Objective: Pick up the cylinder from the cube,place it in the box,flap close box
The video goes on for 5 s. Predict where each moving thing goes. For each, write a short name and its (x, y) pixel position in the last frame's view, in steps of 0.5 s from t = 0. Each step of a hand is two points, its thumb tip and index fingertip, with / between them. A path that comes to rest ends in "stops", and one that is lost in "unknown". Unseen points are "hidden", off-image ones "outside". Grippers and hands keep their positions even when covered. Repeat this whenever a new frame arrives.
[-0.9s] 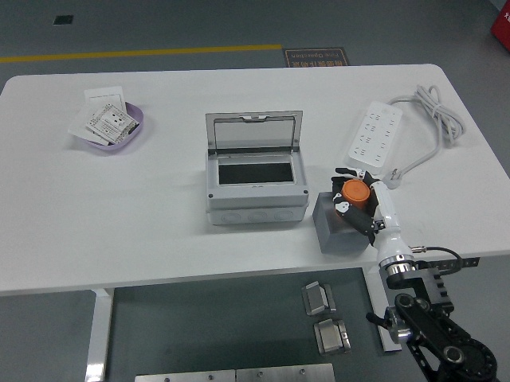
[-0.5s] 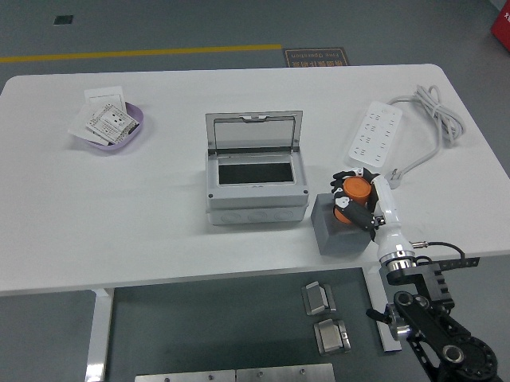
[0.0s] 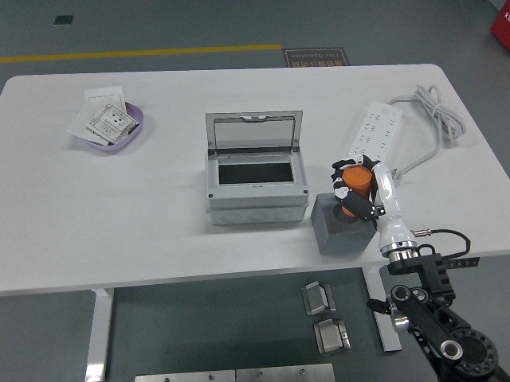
orange cylinder: (356, 189) (304, 156) (250, 154) (251, 156) (250, 167) (248, 171) (248, 171) hidden hidden hidden hidden
white and black robot hand: (335, 181)/(333, 166) (281, 158)/(274, 144) (229, 161)/(219, 147) (232, 163)/(222, 152) (232, 179)/(222, 164) (226, 186)/(218, 164) (211, 192)/(212, 148) (220, 172)/(225, 127) (217, 139)/(223, 93) (219, 126)/(228, 83) (226, 137)/(234, 96)
human hand on the left: outside outside outside outside outside outside (37, 66)/(26, 73) (110, 31)/(108, 37) (150, 24)/(151, 28) (153, 35)/(155, 39) (148, 41)/(152, 44)

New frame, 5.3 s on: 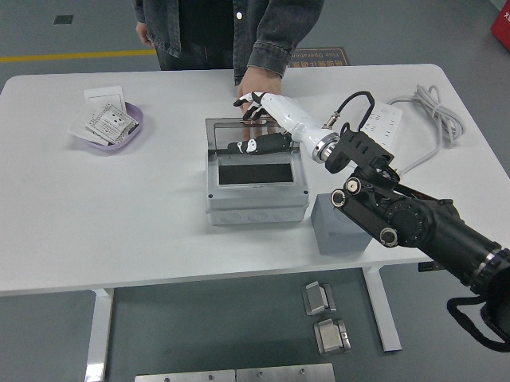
transparent hinged box lid: (253, 135) (253, 146) (256, 167) stops
white and black robot hand: (228, 146)/(234, 104) (232, 169)/(234, 124) (236, 187)/(237, 140) (269, 169)/(277, 122) (365, 136)/(374, 108) (449, 111)/(454, 103) (469, 102)/(473, 95) (470, 101)/(473, 94) (472, 106)/(476, 102) (475, 104)/(479, 100) (481, 102)/(484, 99)
human hand on the right: (238, 107)/(247, 140) (240, 109)/(247, 140) (240, 109)/(246, 140) (240, 111)/(247, 142) (214, 90)/(225, 105) (189, 68)/(202, 68) outside outside outside outside outside
human hand on the left: (146, 41)/(151, 45) (147, 41)/(152, 44) (150, 37)/(154, 41) (150, 27)/(154, 31) outside outside outside outside outside outside outside

